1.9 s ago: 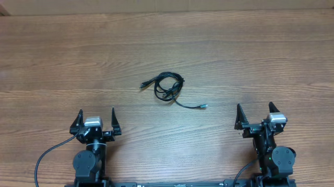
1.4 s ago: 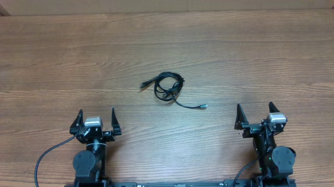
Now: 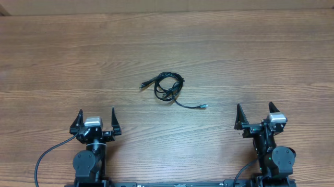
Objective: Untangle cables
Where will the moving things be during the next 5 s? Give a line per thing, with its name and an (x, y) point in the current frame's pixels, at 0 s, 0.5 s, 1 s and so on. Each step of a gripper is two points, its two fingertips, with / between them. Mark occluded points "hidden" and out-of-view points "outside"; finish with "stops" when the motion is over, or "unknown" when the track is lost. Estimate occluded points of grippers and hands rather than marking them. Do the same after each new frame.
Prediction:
robot's left gripper: (83, 110)/(112, 108) (83, 110)/(112, 108) (85, 105)/(115, 106) (72, 105)/(110, 110) (71, 90)/(114, 105) (85, 104)/(124, 124) (92, 114)/(127, 133) (103, 115)/(134, 131) (91, 113)/(121, 115) (84, 111)/(114, 108) (83, 110)/(114, 108)
robot's right gripper: (239, 105)/(268, 103) (239, 105)/(268, 103) (243, 102)/(272, 101) (257, 106)/(295, 98) (264, 109)/(305, 95) (268, 141)/(309, 119) (268, 148)/(310, 110) (280, 131)/(317, 103) (245, 65)/(269, 71) (194, 66)/(218, 70) (183, 62)/(205, 67)

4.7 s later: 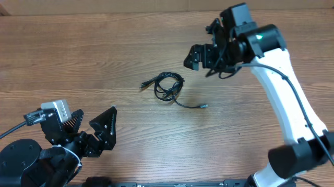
black cable bundle: (169, 88) (169, 88) (169, 88) (169, 88) (167, 88) (164, 89) (161, 85) (154, 66) (155, 69) (149, 82) (156, 79)
robot's left gripper: (84, 111)/(114, 108) (83, 111)/(114, 108) (88, 108)/(117, 107) (89, 108)/(118, 108) (89, 109)/(118, 108) (89, 109)/(118, 108) (88, 111)/(120, 112) (89, 102)/(120, 100) (95, 93)/(125, 93) (97, 93)/(128, 96) (99, 92)/(129, 96)
robot's right gripper: (186, 65)/(210, 67) (182, 60)/(203, 68) (179, 64)/(196, 78) (173, 69)/(188, 83) (172, 79)/(185, 89) (174, 88)/(174, 88) (169, 80)/(169, 80) (165, 59)/(165, 59) (163, 59)/(163, 59) (159, 73)/(160, 72) (165, 70)/(166, 69)

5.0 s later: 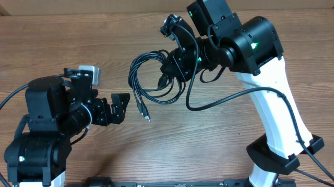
black cable bundle: (156, 79) (156, 81) (148, 88) (144, 90) (144, 94) (147, 101) (149, 102) (149, 101) (150, 101) (151, 98) (148, 92)
robot's left gripper: (99, 92)/(129, 96) (105, 82)/(134, 89) (113, 78)/(133, 83) (128, 79)/(128, 80) (128, 85)/(129, 86) (133, 98)/(134, 98) (132, 99)/(133, 99) (132, 97)/(132, 97) (135, 97)/(135, 97) (136, 95)/(137, 95) (134, 93)/(136, 93)
robot's right gripper: (165, 70)/(166, 69) (165, 72)/(166, 71) (155, 79)/(156, 79) (152, 82)/(152, 82) (153, 77)/(172, 63) (153, 70)/(169, 50) (146, 69)/(158, 45) (150, 84)/(157, 65) (147, 83)/(151, 68) (148, 77)/(148, 76) (137, 62)/(137, 62)

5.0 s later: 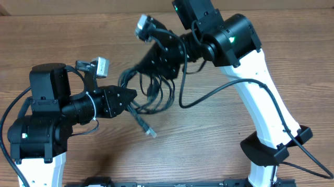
black cable bundle: (148, 94) (155, 71) (162, 49) (156, 58) (144, 88) (139, 92) (153, 106) (164, 129) (171, 148) stops
robot's left gripper: (134, 93)/(136, 93) (134, 91)/(136, 91) (136, 96)/(138, 96) (117, 92)/(131, 92) (107, 89)/(125, 91) (117, 90)/(117, 90) (115, 91)/(119, 92) (111, 90)/(123, 92) (107, 97)/(128, 99) (120, 115)/(137, 115) (138, 115)/(153, 119)
robot's right gripper: (138, 64)/(138, 64) (142, 47)/(142, 47) (166, 34)/(166, 34) (157, 48)/(157, 48) (145, 75)/(145, 75) (146, 86)/(146, 85) (151, 85)/(151, 85) (151, 87)/(152, 87) (161, 77)/(173, 69) (193, 46)/(213, 44) (205, 42)/(224, 43)

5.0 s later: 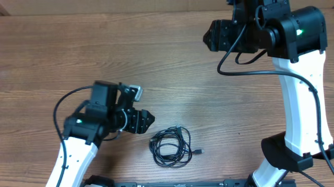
black cable bundle: (171, 148) (171, 148) (171, 149) (172, 152) (172, 152) (172, 151) (176, 148) (177, 141) (174, 122) (167, 98) (159, 69)
robot's left gripper: (138, 115)/(153, 119) (146, 112)/(160, 115) (155, 122)/(167, 127) (163, 122)/(173, 130) (170, 123)/(176, 130) (160, 129)/(171, 143) (166, 136)/(166, 137) (165, 131)/(165, 131) (162, 109)/(162, 109) (152, 91)/(152, 91) (144, 70)/(144, 70)
robot's right gripper: (206, 41)/(225, 42) (196, 47)/(214, 47) (194, 48)/(211, 47) (194, 49)/(212, 46) (194, 49)/(212, 46) (194, 49)/(212, 46) (194, 49)/(212, 46) (190, 49)/(217, 45) (190, 48)/(218, 45) (196, 43)/(225, 46) (187, 59)/(213, 62)

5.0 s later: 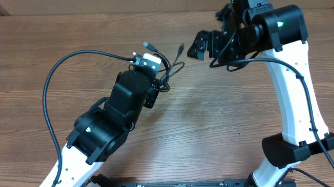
black cable bundle: (160, 70) (137, 61) (141, 54) (136, 41) (139, 43) (140, 41) (140, 39) (148, 48) (141, 49) (138, 50) (139, 53)
robot's left gripper: (145, 70)/(145, 70) (124, 61)/(124, 61) (127, 44)/(127, 44) (121, 29)/(121, 29) (128, 30)/(128, 30) (138, 26)/(138, 26) (139, 26)/(139, 26) (138, 26)/(138, 26) (134, 29)/(134, 29) (130, 25)/(130, 25) (131, 22)/(131, 22)
robot's right gripper: (189, 57)/(216, 61) (180, 71)/(195, 55) (162, 79)/(166, 51) (160, 76)/(161, 54) (155, 73)/(156, 50) (152, 62)/(156, 39) (159, 41)/(159, 40) (169, 56)/(180, 44) (166, 67)/(169, 50) (163, 65)/(162, 56) (159, 70)/(158, 57)

